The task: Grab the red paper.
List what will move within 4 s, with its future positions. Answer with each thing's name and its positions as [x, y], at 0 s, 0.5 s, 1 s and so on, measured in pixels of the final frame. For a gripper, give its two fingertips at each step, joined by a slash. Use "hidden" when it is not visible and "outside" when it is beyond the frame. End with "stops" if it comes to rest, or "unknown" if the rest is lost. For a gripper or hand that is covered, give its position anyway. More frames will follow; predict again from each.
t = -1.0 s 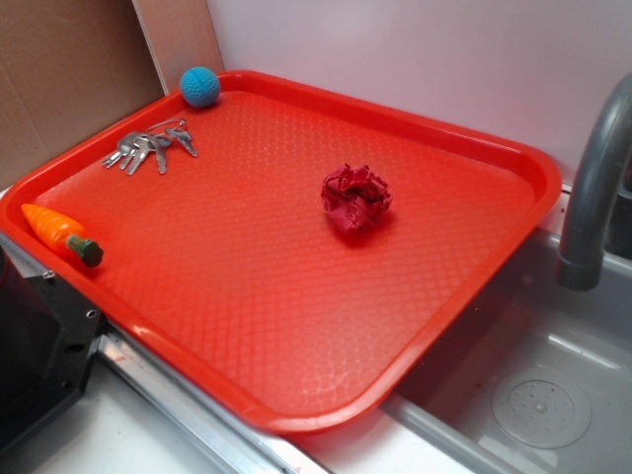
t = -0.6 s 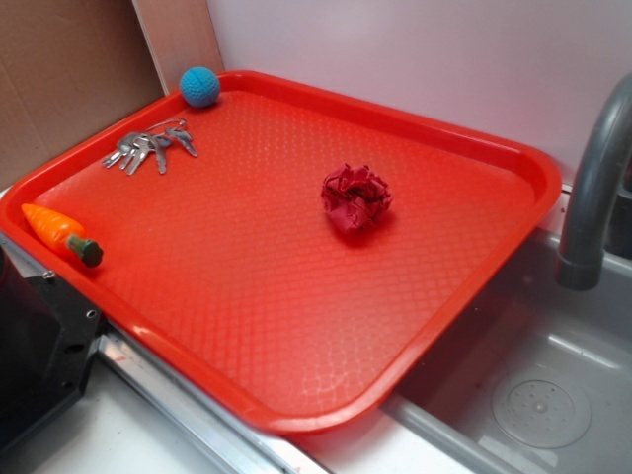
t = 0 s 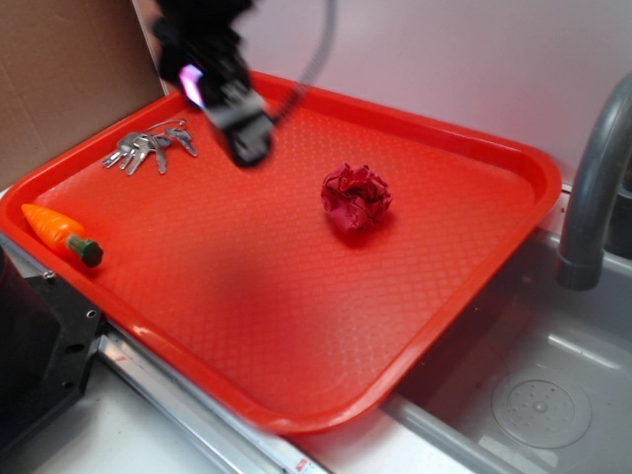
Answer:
crumpled red paper: [355, 199] [363, 196] [399, 181] [429, 170] [429, 170] [411, 160] [323, 111] [234, 63] [146, 14]
robot's right gripper: [199, 105]/[238, 144] [305, 157]/[337, 204] [355, 194]/[382, 230] [348, 214]/[362, 233] [336, 101]/[371, 128] [402, 133]/[450, 166] [408, 161]/[462, 193] [380, 171]/[416, 190] [176, 48]/[210, 57]

